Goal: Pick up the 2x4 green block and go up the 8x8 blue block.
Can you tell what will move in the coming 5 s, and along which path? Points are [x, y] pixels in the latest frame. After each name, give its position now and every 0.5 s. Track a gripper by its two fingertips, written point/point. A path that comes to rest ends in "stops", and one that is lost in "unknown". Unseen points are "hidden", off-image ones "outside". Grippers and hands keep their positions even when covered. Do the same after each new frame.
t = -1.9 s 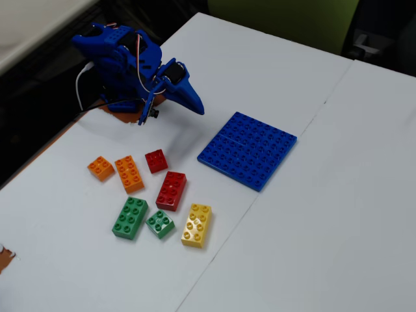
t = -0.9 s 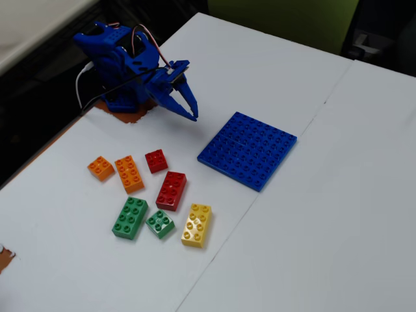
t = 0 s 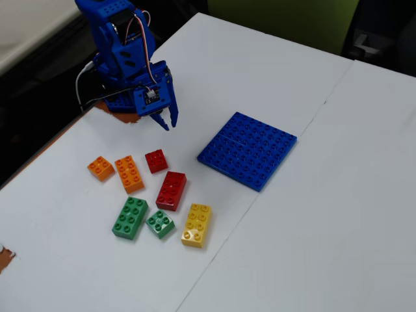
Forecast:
green 2x4 block: [130, 218] [130, 218] [130, 218] [130, 218] [129, 218] [126, 213] [130, 189] [194, 124] [237, 101] [245, 110] [247, 112]
gripper: [170, 131]/[174, 130] [139, 159]/[165, 157] [123, 194]/[151, 192] [116, 214]/[143, 214] [116, 222]/[140, 222] [116, 223]/[133, 224] [122, 194]/[139, 190] [187, 131]/[201, 122] [236, 111]/[246, 100] [246, 124]/[256, 113] [246, 122]/[256, 111]

